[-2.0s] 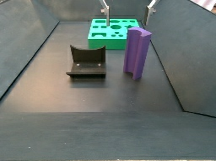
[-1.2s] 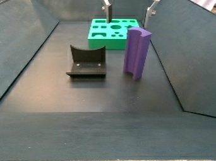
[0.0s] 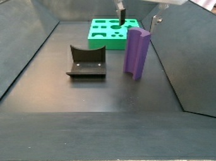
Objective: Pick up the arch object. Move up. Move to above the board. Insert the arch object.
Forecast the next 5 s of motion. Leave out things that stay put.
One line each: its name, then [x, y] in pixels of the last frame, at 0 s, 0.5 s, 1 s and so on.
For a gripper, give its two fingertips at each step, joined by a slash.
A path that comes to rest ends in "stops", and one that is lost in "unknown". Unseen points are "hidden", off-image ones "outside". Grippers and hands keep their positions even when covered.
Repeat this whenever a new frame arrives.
purple arch block: [137, 53] [137, 53] [135, 52] [136, 50] [135, 51] [136, 39] [135, 23] [135, 9] [136, 1] hidden hidden
gripper: [122, 25]/[149, 32] [123, 33]/[149, 40] [129, 37]/[140, 41] [130, 36]/[141, 39] [129, 36]/[140, 39] [130, 21]/[142, 24] [130, 3]/[143, 6] outside outside outside outside

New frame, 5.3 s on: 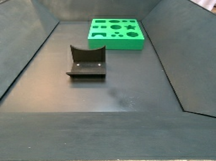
purple arch block: hidden hidden [104, 0] [99, 2] [95, 7] [96, 12] [97, 14] [98, 16] [101, 16] [99, 17] [98, 18]
gripper: outside outside outside outside outside outside outside outside [95, 0]/[105, 1] [93, 1]/[103, 1] [92, 1]/[103, 1]

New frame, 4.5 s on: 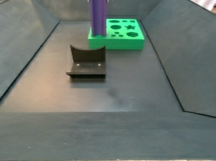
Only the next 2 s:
purple arch block: [99, 17] [98, 18] [98, 20] [98, 22] [98, 24]
gripper: [93, 1]/[103, 1] [92, 1]/[103, 1] [94, 1]/[104, 1] [94, 2]/[104, 2] [93, 15]/[102, 15]

